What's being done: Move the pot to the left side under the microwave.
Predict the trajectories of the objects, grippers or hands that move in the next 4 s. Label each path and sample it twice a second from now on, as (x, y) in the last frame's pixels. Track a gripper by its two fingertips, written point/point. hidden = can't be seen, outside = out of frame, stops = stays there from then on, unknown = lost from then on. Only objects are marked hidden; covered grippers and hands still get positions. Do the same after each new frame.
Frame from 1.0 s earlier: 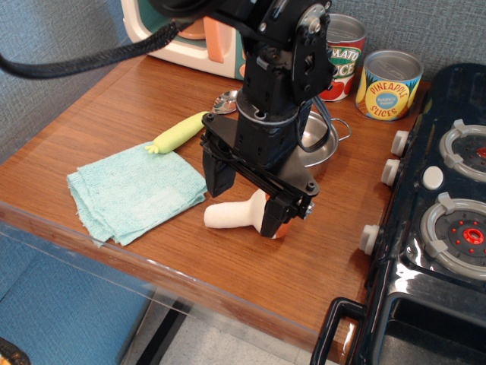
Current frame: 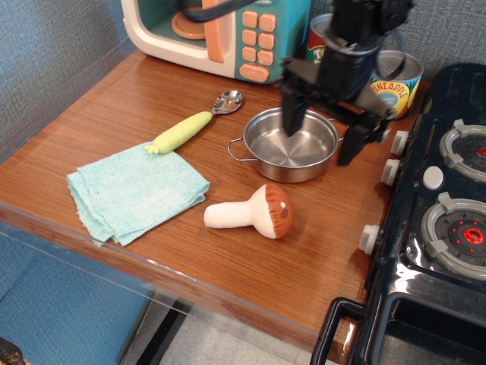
small silver pot: (290, 145) (290, 145) (290, 145) (269, 132) (234, 80) (153, 65) (133, 82) (122, 94) (121, 98)
black robot gripper: (291, 133)/(344, 163) (295, 146)/(345, 173) (288, 165)/(323, 186) (294, 155)/(308, 167) (273, 87)/(283, 99) (189, 77)/(200, 84) (165, 94)/(176, 100) (152, 101)/(165, 106) (147, 91)/(181, 99)

